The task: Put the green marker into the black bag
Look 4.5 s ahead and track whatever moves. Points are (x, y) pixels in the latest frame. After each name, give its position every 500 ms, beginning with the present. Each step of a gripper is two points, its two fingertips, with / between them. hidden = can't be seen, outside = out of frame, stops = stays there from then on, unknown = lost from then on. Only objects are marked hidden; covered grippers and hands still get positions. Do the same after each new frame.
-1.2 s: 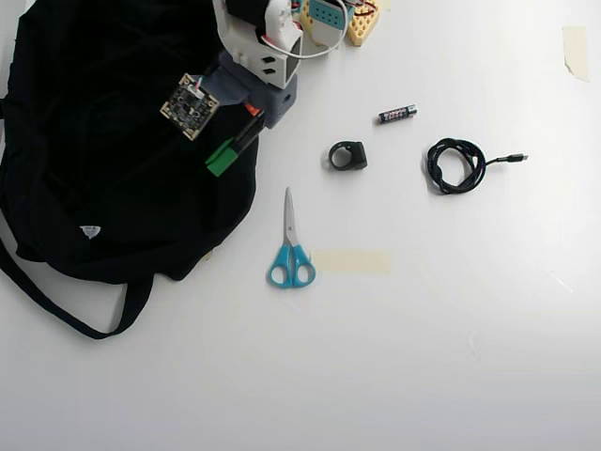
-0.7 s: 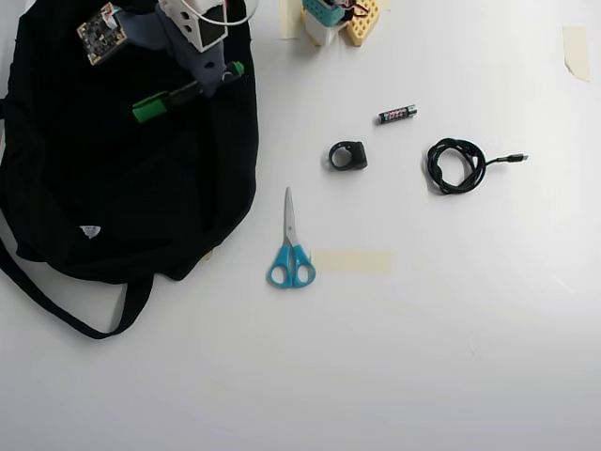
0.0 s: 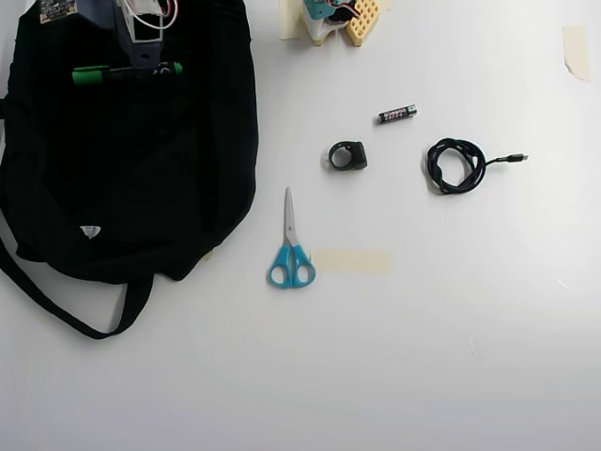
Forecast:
green marker: (128, 72) (143, 101) stops
gripper: (126, 79)/(120, 75) (126, 79)/(92, 56) (226, 112)/(225, 112) (337, 124)/(337, 124) (347, 116)/(347, 116) (353, 110)/(353, 110) (352, 108)/(352, 108) (346, 109)/(346, 109) stops

